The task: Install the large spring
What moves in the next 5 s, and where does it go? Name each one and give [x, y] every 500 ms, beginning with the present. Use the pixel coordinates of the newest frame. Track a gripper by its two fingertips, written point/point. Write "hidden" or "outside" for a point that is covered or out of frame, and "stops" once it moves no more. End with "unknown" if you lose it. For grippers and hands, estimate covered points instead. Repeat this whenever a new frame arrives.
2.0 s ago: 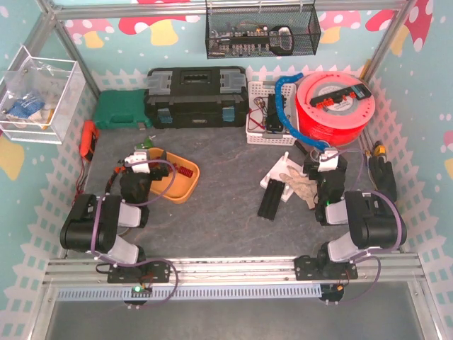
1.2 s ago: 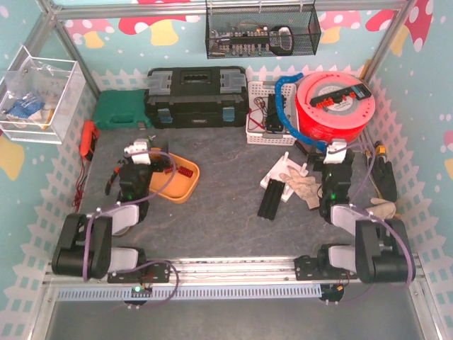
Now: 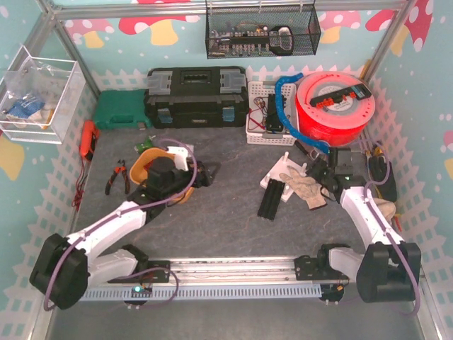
beige work glove: [306, 187] [306, 187] [306, 187] [319, 189] [338, 191] hidden hidden [342, 195] stops
robot's left gripper: [201, 163]/[219, 165] [215, 178]/[235, 186] [208, 172]/[230, 181] [206, 172]/[228, 180] [204, 172]/[227, 180] [204, 171]/[226, 180] [209, 173]/[230, 183] [209, 173]/[229, 184] [201, 170]/[224, 178] stops
robot's right gripper: [311, 166]/[326, 178] [306, 178]/[320, 189] [304, 184]/[315, 192] [317, 188]/[318, 189] [342, 195]/[342, 196] [335, 186]/[349, 201] [310, 171]/[332, 187] [274, 187]/[298, 199] [264, 199]/[289, 209] [258, 196]/[282, 205] [260, 198]/[279, 205]

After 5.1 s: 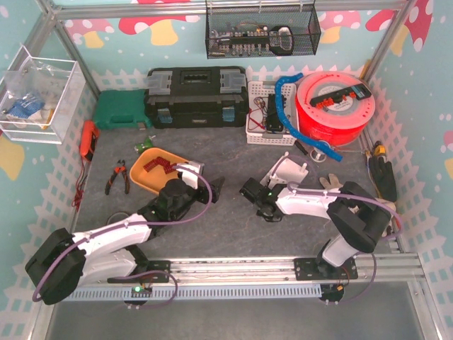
black aluminium profile: [270, 198] [270, 194] [282, 193] [299, 195] [314, 196] stops
robot's left gripper: [201, 170]/[224, 178] [201, 170]/[223, 178] [199, 170]/[222, 178] [199, 170]/[222, 178] [199, 170]/[222, 178] [197, 170]/[221, 177] [182, 156]/[207, 154] [176, 164]/[185, 156] [180, 173]/[187, 166] [182, 177]/[188, 171] [180, 180]/[187, 173]
robot's right gripper: [261, 198]/[278, 204] [262, 196]/[277, 201] [265, 176]/[281, 182] [308, 184]/[322, 194] [307, 195]/[320, 205] [305, 186]/[325, 201] [280, 157]/[303, 162] [259, 164]/[283, 161] [263, 162]/[288, 160] stops

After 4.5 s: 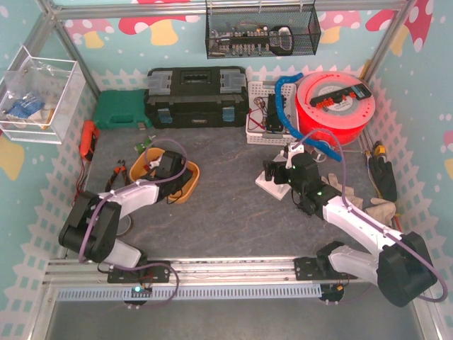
large red spring: hidden hidden [185, 171] hidden hidden hidden hidden hidden [199, 158] [225, 172] [229, 173]
robot's left gripper: [182, 177]/[188, 171] [180, 180]/[187, 173] [179, 172]/[186, 164] [182, 175]/[189, 167] [182, 176]/[189, 168] [183, 174]/[188, 168] [178, 174]/[183, 168] [168, 162]/[173, 157] [196, 159]/[202, 160] [223, 170]/[229, 176] [227, 172]/[232, 179]
robot's right gripper: [264, 162]/[289, 160] [264, 162]/[289, 161] [265, 162]/[289, 161] [265, 162]/[290, 161] [265, 162]/[290, 161] [265, 162]/[290, 161] [267, 161]/[292, 160] [267, 161]/[292, 160] [259, 158]/[282, 156] [234, 165]/[248, 158] [225, 175]/[232, 169]

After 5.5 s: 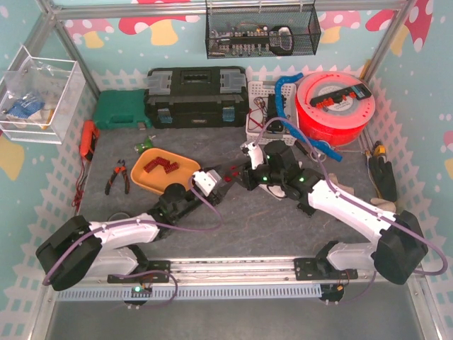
robot's left gripper: [222, 166]/[235, 181] [201, 159]/[225, 172] [174, 153]/[197, 153] [183, 161]/[203, 163] [181, 161]/[202, 164] [181, 162]/[201, 165] [181, 161]/[201, 164] [181, 161]/[201, 164] [176, 163]/[197, 164] [158, 155]/[179, 148] [168, 154]/[183, 157]
robot's right gripper: [228, 173]/[234, 170] [256, 157]/[263, 156] [287, 152]/[295, 152] [298, 157]/[306, 159] [302, 158]/[310, 160] [300, 159]/[308, 161] [298, 159]/[305, 161] [295, 163]/[304, 165] [288, 154]/[306, 157] [283, 154]/[305, 157] [283, 153]/[306, 157]

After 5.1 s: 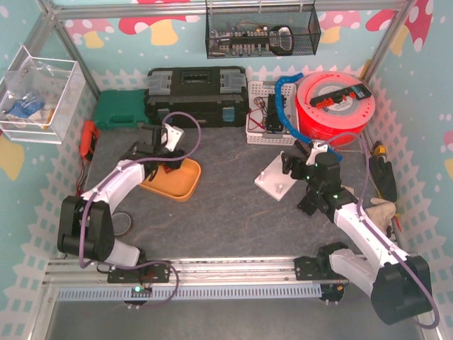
large red spring: [171, 168] hidden hidden hidden hidden hidden [197, 151] [207, 162] [217, 176] [218, 182] [220, 182]
robot's left gripper: [172, 149]/[185, 155] [167, 159]/[176, 168] [165, 162]/[172, 170] [166, 166]/[172, 173] [168, 169]/[173, 175] [170, 167]/[175, 172] [180, 151]/[186, 155] [209, 166]/[214, 172] [215, 178]/[220, 184] [217, 181]/[222, 187] [218, 182]/[222, 188]
robot's right gripper: [283, 154]/[305, 157] [283, 153]/[306, 156] [284, 152]/[306, 156] [285, 152]/[307, 155] [285, 151]/[308, 154] [286, 151]/[308, 154] [282, 153]/[303, 155] [251, 164]/[266, 158] [221, 174]/[234, 165] [215, 180]/[225, 172] [215, 179]/[219, 176]

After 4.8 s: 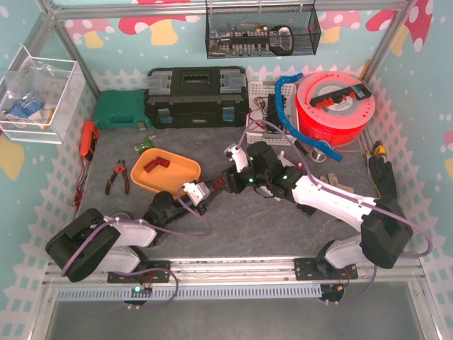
large red spring: [219, 183] [222, 181] hidden hidden hidden hidden hidden [281, 157] stops
robot's left gripper: [218, 181]/[222, 188] [212, 172]/[227, 193] [211, 169]/[229, 191] [212, 169]/[229, 190] [212, 169]/[229, 190] [212, 169]/[229, 191] [211, 168]/[228, 189] [199, 159]/[222, 174] [154, 144]/[177, 135] [154, 160]/[161, 152] [156, 163]/[162, 156]
robot's right gripper: [213, 181]/[222, 174] [219, 175]/[224, 172] [266, 144]/[273, 143] [285, 141]/[292, 141] [280, 145]/[287, 145] [279, 147]/[286, 147] [276, 149]/[288, 149] [271, 137]/[295, 137] [267, 157]/[290, 154] [268, 153]/[292, 150] [269, 152]/[293, 150]

